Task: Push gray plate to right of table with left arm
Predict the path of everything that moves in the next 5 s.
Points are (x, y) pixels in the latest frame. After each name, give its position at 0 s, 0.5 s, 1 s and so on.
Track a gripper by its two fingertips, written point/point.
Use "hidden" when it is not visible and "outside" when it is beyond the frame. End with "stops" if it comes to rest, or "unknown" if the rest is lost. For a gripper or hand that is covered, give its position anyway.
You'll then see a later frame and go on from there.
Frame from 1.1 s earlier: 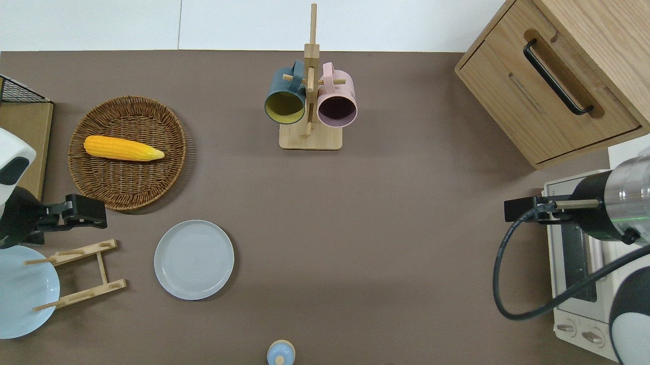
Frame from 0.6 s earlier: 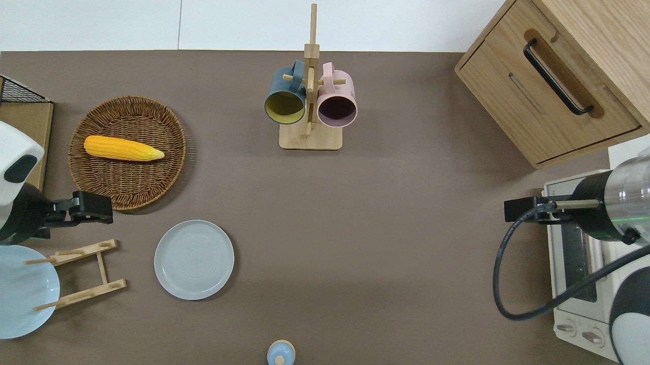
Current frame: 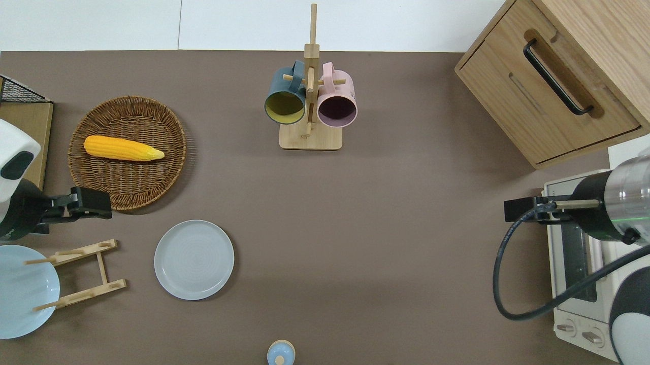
gray plate: (194, 260) (194, 260) (194, 260) (194, 260) (194, 260) (194, 260) (194, 260) (195, 259) (196, 259) (215, 259) (246, 258)
robot's left gripper: (108, 212)/(50, 227) (125, 219)/(75, 227) (139, 239)/(95, 248) (154, 250)/(114, 260) (169, 261)/(134, 272) (171, 264)/(138, 275) (176, 265)/(149, 274) (166, 268)/(163, 269) (166, 268)/(164, 269) (191, 268)/(190, 269) (236, 268)/(234, 268)

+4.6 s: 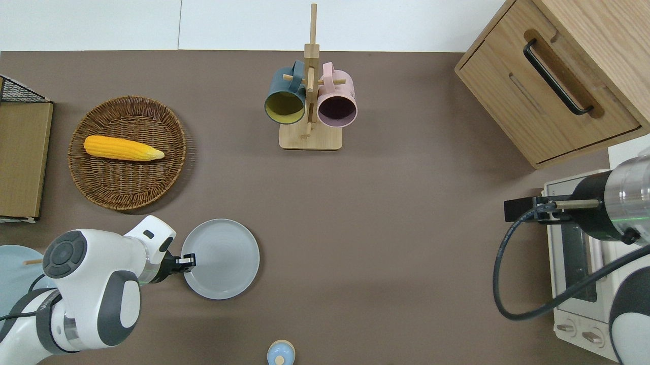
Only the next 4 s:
gray plate: (220, 259) (252, 258) (293, 262) (334, 265) (361, 264) (380, 262) (389, 261) stops
robot's left gripper: (198, 268)/(197, 269) (244, 268)/(243, 269) (284, 275)/(282, 275) (320, 276)/(319, 276) (343, 277)/(341, 277) (358, 273)/(353, 275) (372, 266)/(341, 280) (340, 260)/(305, 275) (269, 242)/(228, 255)

